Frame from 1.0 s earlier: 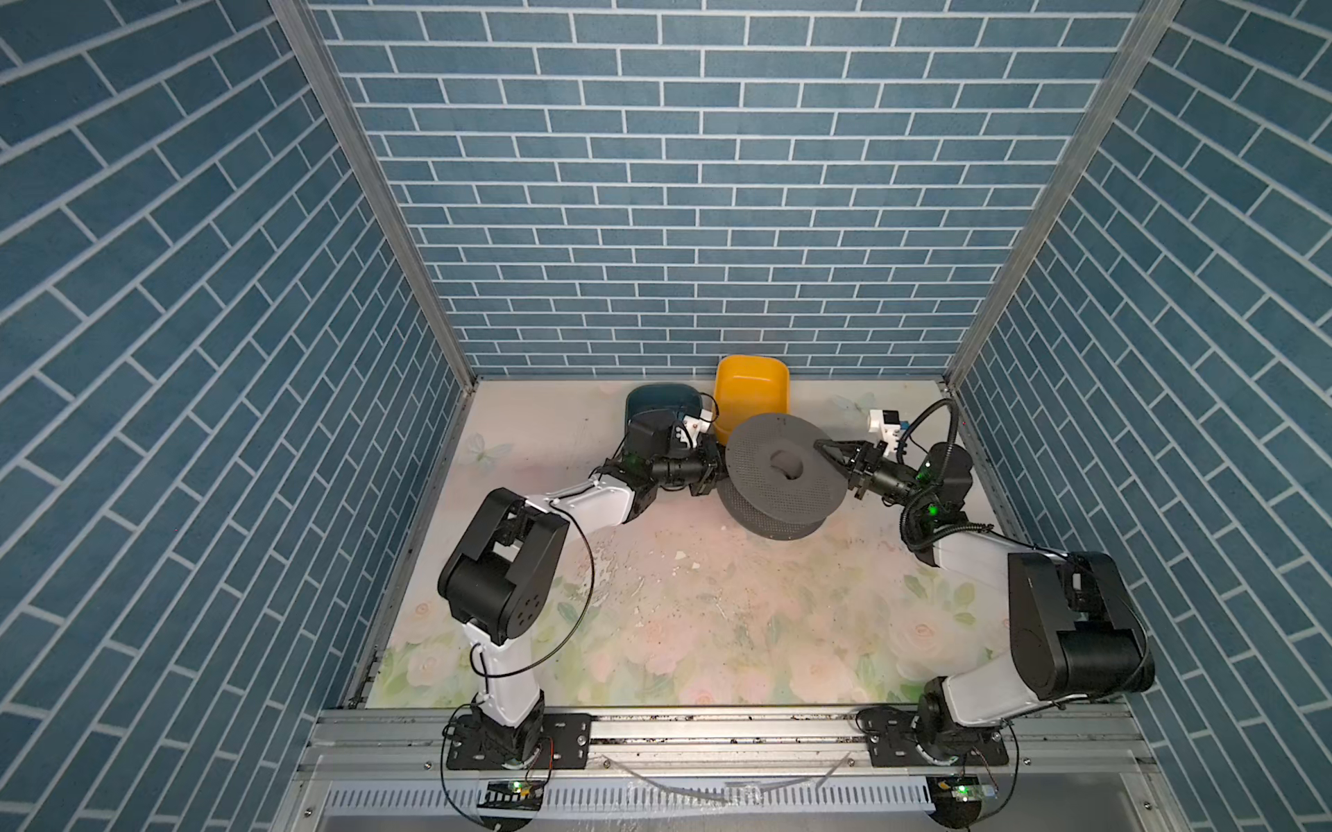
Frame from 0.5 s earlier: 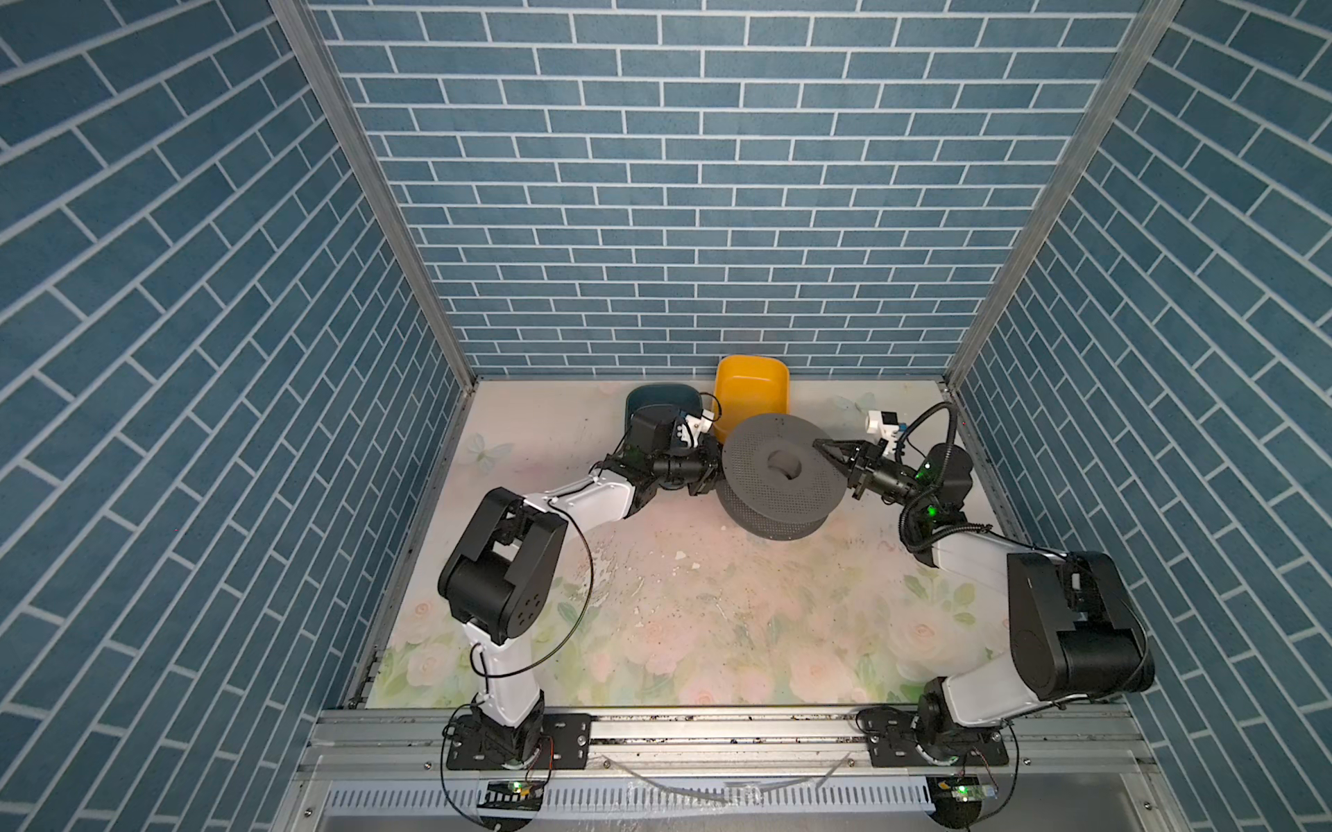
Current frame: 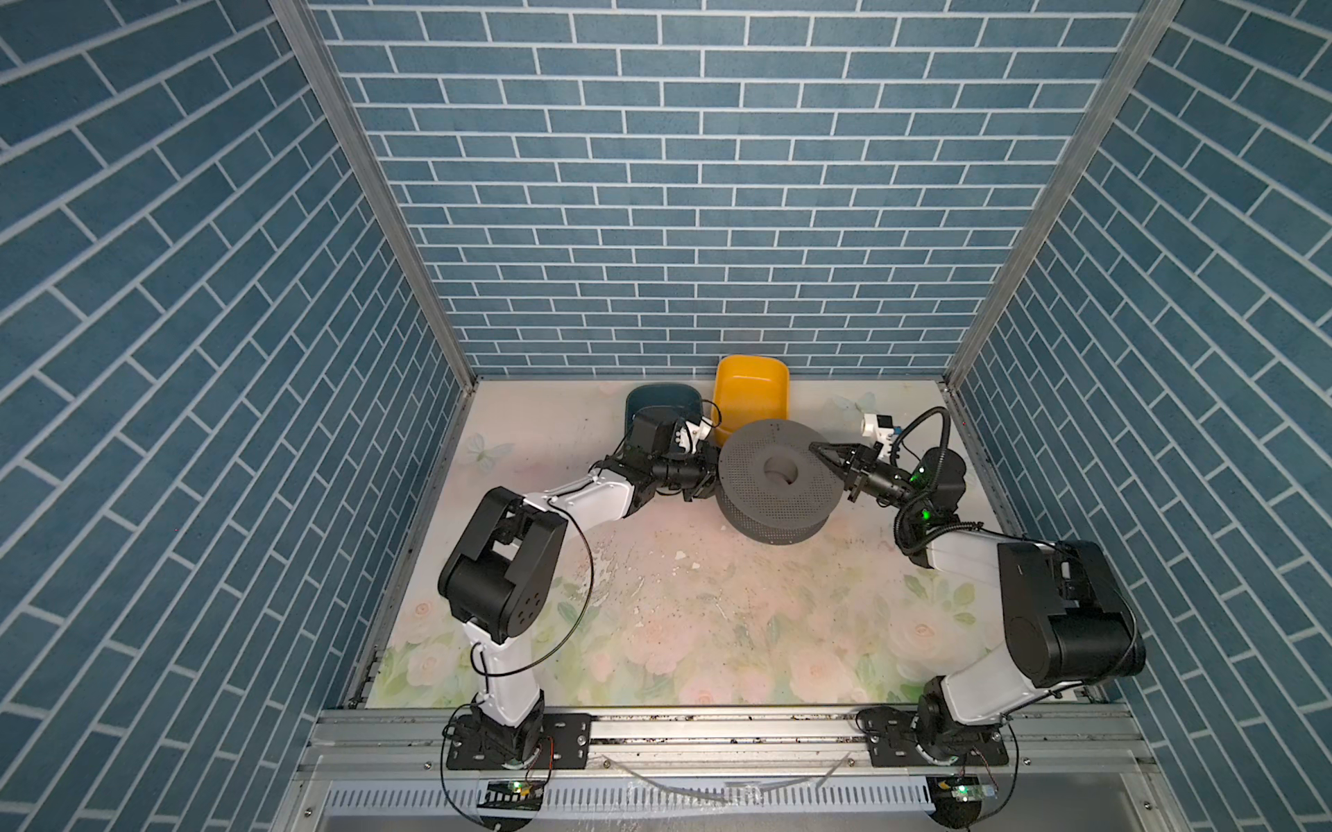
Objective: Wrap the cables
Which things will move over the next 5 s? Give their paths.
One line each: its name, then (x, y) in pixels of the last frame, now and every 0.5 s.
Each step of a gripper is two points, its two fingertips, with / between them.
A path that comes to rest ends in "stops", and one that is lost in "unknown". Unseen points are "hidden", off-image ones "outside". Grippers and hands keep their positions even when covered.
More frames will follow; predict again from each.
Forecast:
gray cable spool: (778, 480) (778, 478) (778, 483) (777, 496) (783, 504) stops
robot's left gripper: (743, 478)/(750, 471) (736, 484)/(744, 475) (717, 492)/(728, 483) (694, 488)/(708, 479) (693, 489)/(707, 480) (699, 490)/(713, 481) (703, 496)/(718, 487) (694, 508)/(710, 500) (675, 524)/(691, 516) (681, 521)/(697, 512) (684, 515)/(699, 507)
robot's right gripper: (812, 446)/(812, 447) (813, 444)/(812, 445) (812, 451)/(812, 452) (808, 465)/(808, 466) (814, 475)/(814, 476) (818, 483)/(818, 484) (823, 484)/(822, 497) (833, 485)/(834, 507) (836, 491)/(845, 516) (843, 494)/(855, 519) (853, 482)/(868, 505)

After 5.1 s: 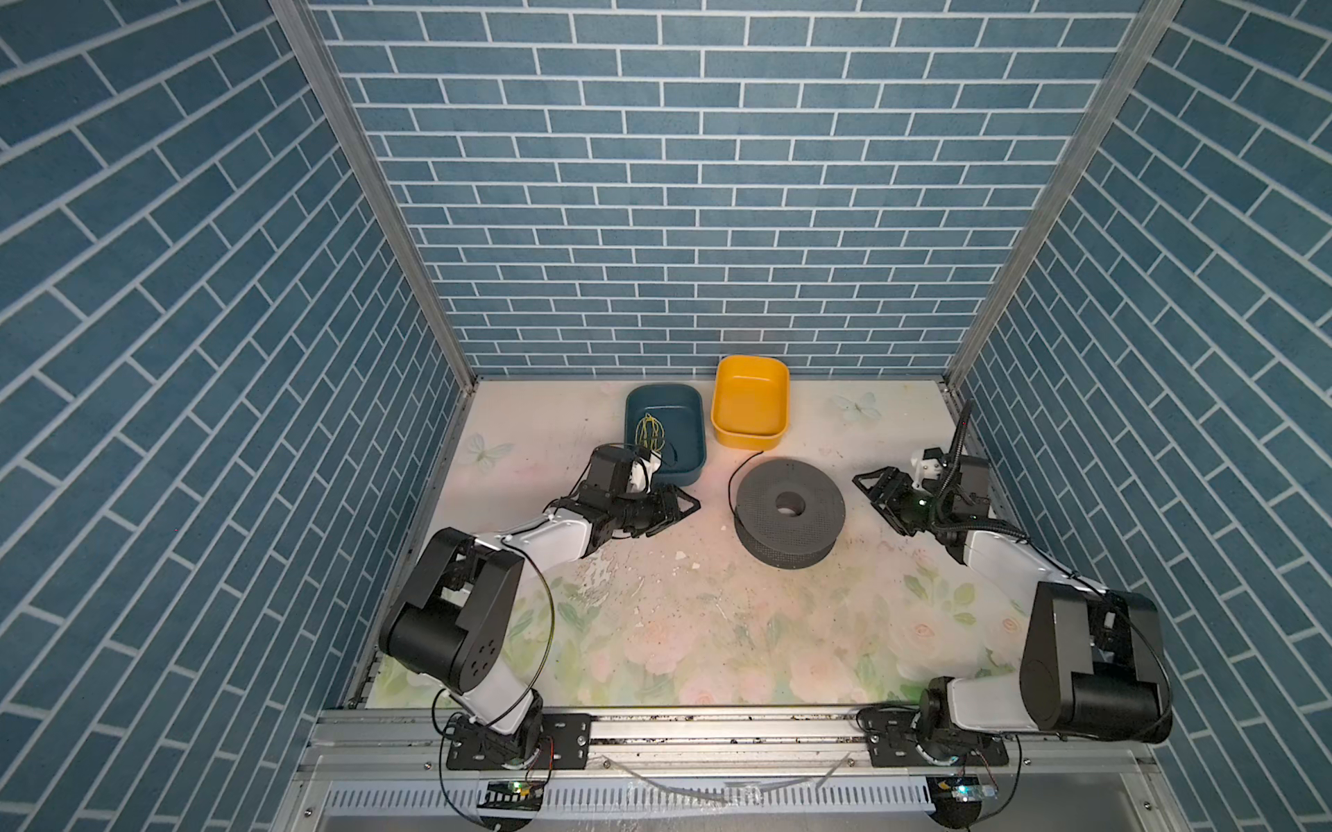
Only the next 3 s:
robot's left gripper: (683, 514)/(699, 505) (663, 504)/(699, 490) (577, 471)/(625, 467) (536, 466)/(585, 468) (530, 490)/(577, 493) (511, 493)/(562, 489) (528, 497)/(578, 501)
robot's right gripper: (855, 479)/(872, 501) (871, 466)/(897, 486) (908, 473)/(956, 497) (896, 492)/(947, 504) (892, 487)/(943, 497) stops

